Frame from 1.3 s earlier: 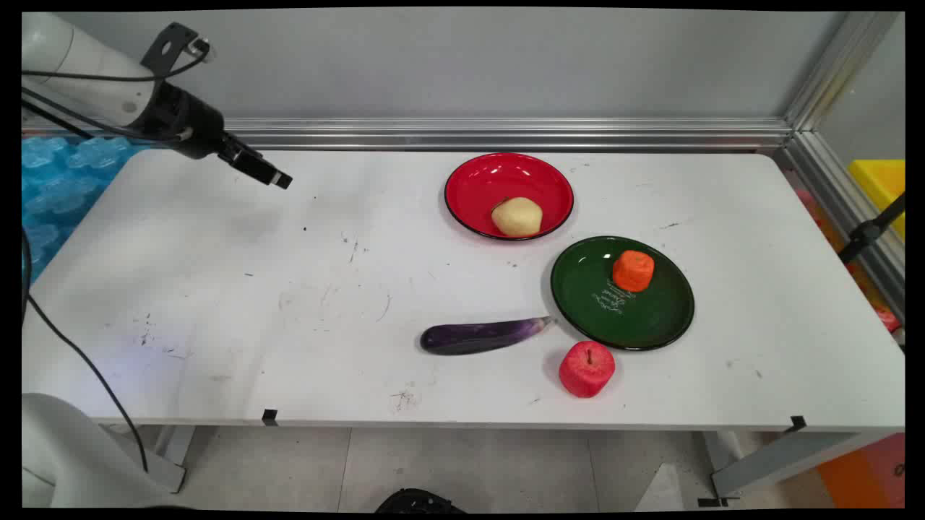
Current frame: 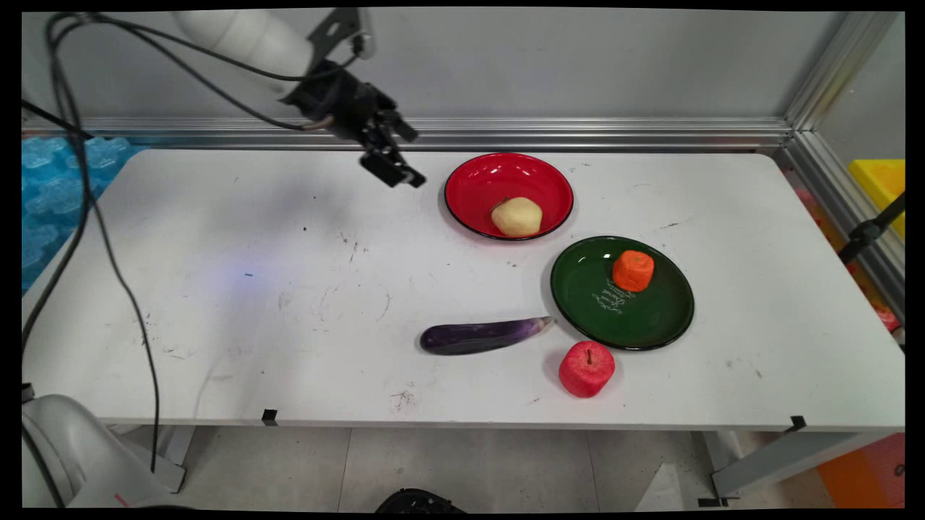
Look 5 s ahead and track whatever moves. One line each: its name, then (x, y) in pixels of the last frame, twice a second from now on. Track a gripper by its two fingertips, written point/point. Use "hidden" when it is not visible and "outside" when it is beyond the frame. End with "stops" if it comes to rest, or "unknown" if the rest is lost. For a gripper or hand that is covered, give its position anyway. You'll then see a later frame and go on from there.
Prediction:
orange carrot piece: (633, 270) (633, 270) (633, 270) (633, 270) (633, 270) (633, 270) (633, 270) (622, 241) (573, 217) (525, 222) (506, 247)
black robot gripper: (419, 182)/(413, 137) (494, 194)/(493, 145) (551, 217)/(554, 167) (582, 242)/(587, 196) (611, 268)/(616, 226) (628, 281)/(633, 245) (632, 279)/(637, 252) (623, 250)/(626, 224) (575, 225)/(574, 199) (528, 230)/(525, 204) (508, 255)/(506, 230)

